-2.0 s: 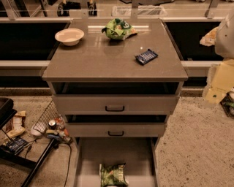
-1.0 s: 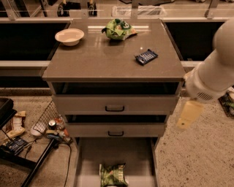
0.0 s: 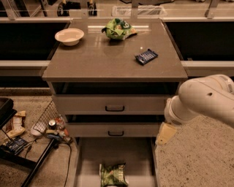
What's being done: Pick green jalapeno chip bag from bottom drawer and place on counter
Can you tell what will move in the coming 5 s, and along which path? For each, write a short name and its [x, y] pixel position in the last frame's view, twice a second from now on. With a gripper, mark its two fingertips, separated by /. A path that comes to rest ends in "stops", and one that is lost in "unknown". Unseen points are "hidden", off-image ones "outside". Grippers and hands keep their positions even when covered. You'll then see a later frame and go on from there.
green jalapeno chip bag: [113, 176] [113, 176] [113, 176] [113, 176] [113, 176] [113, 176] [113, 176] [113, 176] [112, 175] [111, 175] [110, 180]
robot gripper with tan fingers: [158, 144]/[163, 112] [155, 148]/[159, 117] [146, 158]/[149, 129] [135, 171]/[138, 145] [125, 181]/[128, 156] [122, 185]/[126, 160] [120, 185]/[124, 161] [117, 185]/[122, 164] [115, 186]/[120, 166] [112, 186]/[118, 168] [112, 186]/[115, 172]

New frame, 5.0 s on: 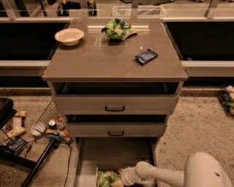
green jalapeno chip bag: [110, 180] [111, 176] [114, 163] [121, 148] [128, 139] [133, 135] [133, 137] [131, 133] [128, 124] [127, 94] [123, 64]
robot gripper with tan fingers: [112, 186]/[115, 172] [113, 181]/[115, 174] [117, 166]/[118, 162] [124, 149]/[124, 145] [132, 139]/[131, 135] [140, 136]/[138, 132] [140, 138]/[138, 133] [138, 134]/[136, 129] [135, 125]/[133, 119] [133, 95]/[131, 89] [129, 66]/[128, 60]

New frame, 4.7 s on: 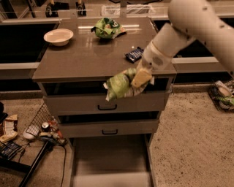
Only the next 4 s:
green jalapeno chip bag: [127, 84] [121, 54] [115, 25] [113, 33] [110, 41] [109, 42] [110, 45] [111, 47] [112, 46]
robot gripper with tan fingers: [133, 85]/[131, 79] [127, 56]/[126, 50] [122, 27]/[121, 22] [119, 35]/[118, 30] [116, 43]/[115, 38] [114, 44]/[114, 39] [113, 51]/[114, 36] [118, 54]/[122, 29] [139, 42]/[146, 19]

